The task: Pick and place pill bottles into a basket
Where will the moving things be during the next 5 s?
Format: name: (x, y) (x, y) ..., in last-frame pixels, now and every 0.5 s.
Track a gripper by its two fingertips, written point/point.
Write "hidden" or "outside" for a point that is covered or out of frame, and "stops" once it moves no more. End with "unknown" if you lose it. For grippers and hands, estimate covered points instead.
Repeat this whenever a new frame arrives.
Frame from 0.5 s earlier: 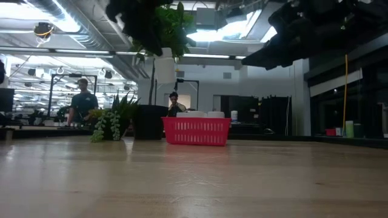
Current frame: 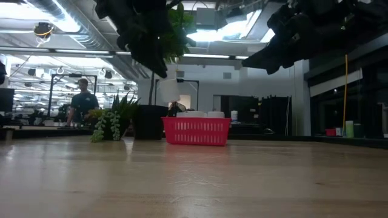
white pill bottle: (169, 87) (172, 94) (176, 101) (178, 108) (178, 116) (178, 123) (178, 127) stops
robot's left gripper: (168, 76)/(164, 75) (173, 78)/(170, 76) (173, 97)/(170, 96) (176, 101)/(173, 100) (176, 115)/(173, 114) (179, 111)/(176, 111) (170, 66)/(167, 64) (137, 35)/(137, 35) (113, 41)/(113, 41) (102, 48)/(102, 48) (104, 54)/(104, 54)
robot's right gripper: (240, 67)/(240, 67) (241, 68)/(241, 68) (241, 69)/(241, 69) (241, 69)/(241, 69) (242, 71)/(242, 71) (242, 72)/(242, 72) (242, 71)/(242, 71) (243, 73)/(243, 73) (243, 73)/(243, 73) (263, 43)/(263, 43) (313, 16)/(313, 16)

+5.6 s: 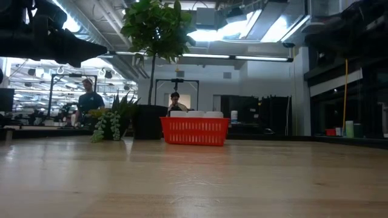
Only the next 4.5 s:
robot's right gripper: (304, 40)/(304, 40) (301, 50)/(301, 50) (301, 51)/(301, 52) (302, 51)/(301, 52) (314, 39)/(313, 40) (316, 50)/(315, 51) stops

